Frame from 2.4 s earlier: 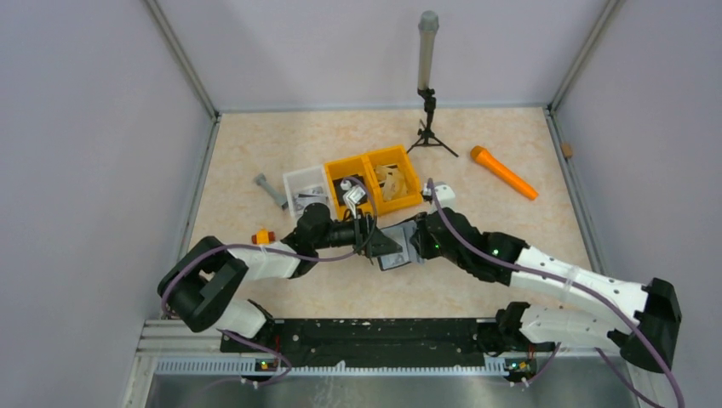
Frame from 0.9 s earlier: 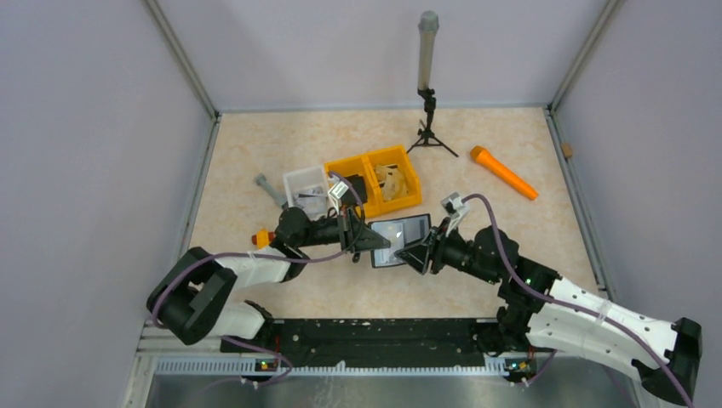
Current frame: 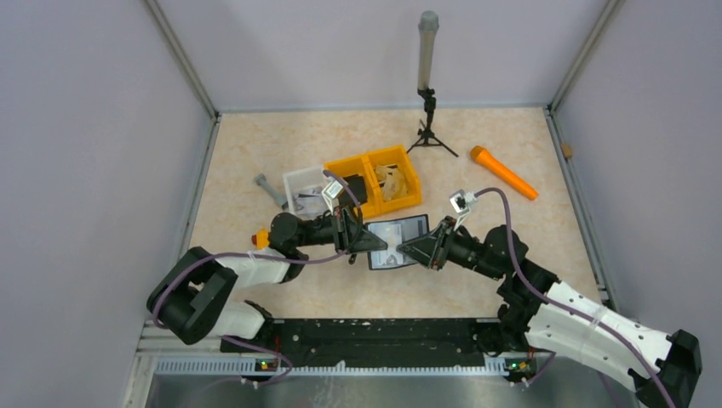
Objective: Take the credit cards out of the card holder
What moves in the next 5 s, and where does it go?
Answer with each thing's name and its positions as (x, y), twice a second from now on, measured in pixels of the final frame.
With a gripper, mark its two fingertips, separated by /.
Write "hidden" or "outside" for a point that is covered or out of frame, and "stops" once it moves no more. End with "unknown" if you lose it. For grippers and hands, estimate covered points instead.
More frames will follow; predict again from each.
black card holder with blue sleeves: (398, 242) (386, 244) (378, 244) (359, 239) (322, 225) hidden hidden hidden hidden hidden (281, 229)
silver credit card: (388, 245) (391, 245) (396, 242) (399, 238) (373, 221) (321, 199) (310, 207) hidden hidden hidden (310, 205)
robot's left gripper: (387, 243)/(387, 243) (384, 244)/(383, 246) (378, 245)/(378, 245) (362, 240)/(362, 240) (319, 222)/(319, 222) (266, 226)/(266, 226) (252, 226)/(253, 226) (253, 226)/(253, 226) (253, 226)/(253, 226) (256, 225)/(256, 225) (290, 228)/(290, 228)
robot's right gripper: (398, 245)/(399, 244) (400, 244)/(400, 244) (401, 244)/(401, 244) (408, 238)/(408, 238) (379, 221)/(379, 221) (325, 198)/(325, 198) (307, 193)/(307, 193) (306, 197)/(306, 197) (307, 195)/(307, 192) (310, 198)/(312, 185) (335, 208)/(351, 186)

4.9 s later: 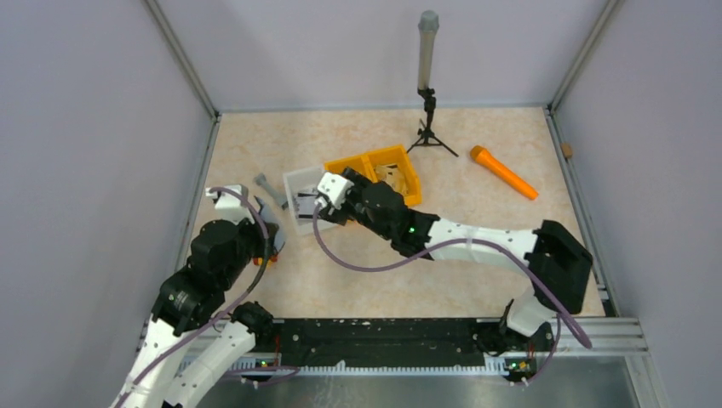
black card holder with blue sleeves: (270, 228) (312, 231) (353, 233) (359, 231) (365, 230) (369, 231) (371, 234) (373, 236) (373, 236) (379, 237) (386, 238)
robot's left gripper: (275, 226)/(275, 226) (331, 236)/(331, 236) (353, 234)/(353, 234) (357, 228)/(357, 228) (361, 230)/(361, 230) (360, 233)/(360, 233) (358, 238)/(358, 238) (359, 239)/(359, 239) (357, 239)/(357, 239) (343, 229)/(356, 235) (348, 229)/(354, 231)
robot's right gripper: (324, 199)/(337, 176) (376, 228)/(392, 216) (392, 237)/(393, 230) (395, 231)/(391, 227) (393, 228)/(383, 226) (392, 227)/(386, 225) (392, 228)/(389, 227) (391, 231)/(386, 229) (392, 232)/(390, 231) (393, 235)/(393, 235) (396, 236)/(398, 236)

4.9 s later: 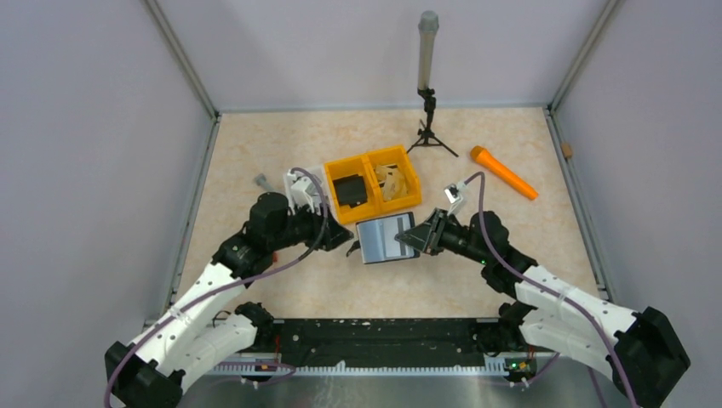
robot's left gripper: (341, 231)/(352, 234) (371, 230)/(372, 231) (376, 234)/(379, 235) (378, 234)/(381, 236) (380, 229)/(380, 230) (377, 233)/(377, 233) (375, 233)/(375, 233) (372, 238)/(375, 239) stops

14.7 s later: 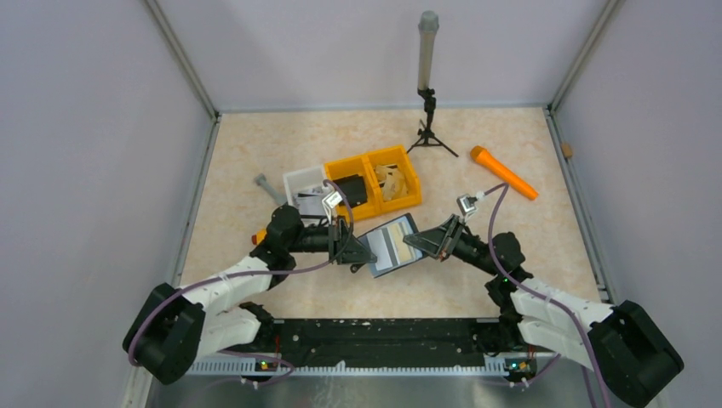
black card holder with blue sleeves: (393, 245) (394, 246) (395, 241) (407, 229) (418, 222) (426, 221) (432, 219) (442, 218) (437, 220) (417, 230) (408, 226)
grey card with dark stripe: (382, 249) (384, 249) (380, 248) (357, 226) (344, 214) hidden hidden hidden hidden (350, 190) (350, 190)
robot's left gripper: (376, 256)/(377, 257) (379, 254)/(379, 255) (377, 253)/(377, 253) (363, 249)/(363, 249) (327, 212)/(327, 212) (301, 191)/(301, 191) (303, 184)/(303, 184) (305, 190)/(307, 193) (303, 184)/(318, 198) (315, 209)/(345, 219) (354, 214)/(367, 225)
robot's right gripper: (405, 236)/(405, 237) (405, 237)/(404, 237) (408, 233)/(408, 234) (416, 228)/(416, 229) (431, 212)/(432, 212) (432, 217)/(433, 217) (441, 216)/(442, 215) (450, 214)/(452, 214) (446, 216)/(447, 216) (428, 223)/(428, 224) (422, 222)/(422, 222)

